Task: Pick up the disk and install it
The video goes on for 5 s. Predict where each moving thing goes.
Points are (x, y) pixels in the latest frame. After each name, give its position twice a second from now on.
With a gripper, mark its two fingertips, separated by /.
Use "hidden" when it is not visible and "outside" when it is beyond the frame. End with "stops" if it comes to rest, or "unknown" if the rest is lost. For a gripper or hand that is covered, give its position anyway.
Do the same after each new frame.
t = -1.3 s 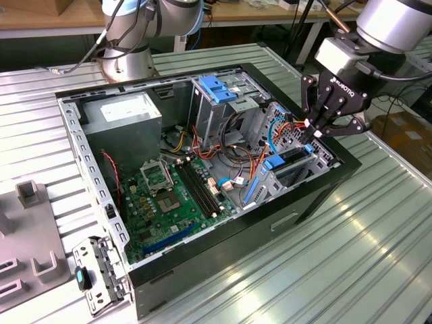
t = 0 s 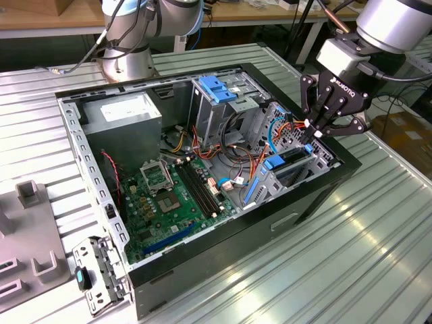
gripper: (308, 140)/(308, 140) (308, 140)/(308, 140) (309, 139)/(309, 140) (313, 138)/(313, 138) (316, 136)/(316, 136) (318, 135)/(318, 135) (318, 134)/(319, 134) (319, 134)/(319, 134) (319, 134)/(319, 134) (321, 134)/(321, 134) (320, 130)/(321, 130)

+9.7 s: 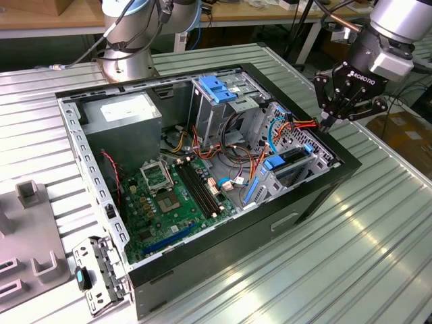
gripper: (324, 127)/(324, 127) (325, 127)/(325, 127) (324, 126)/(325, 126) (324, 124)/(324, 124) (322, 121)/(326, 123) (318, 119)/(325, 122) (314, 119)/(324, 123) stops

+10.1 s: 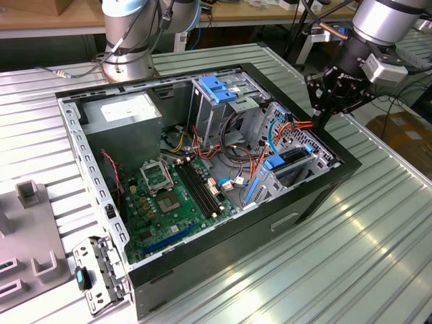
gripper: (315, 121)/(321, 122) (317, 120)/(320, 120) (317, 120)/(321, 120) (317, 120)/(320, 120) (317, 120)/(320, 121) (315, 121)/(318, 121) (312, 122)/(316, 123) (311, 122)/(315, 123) (310, 122)/(314, 123) stops

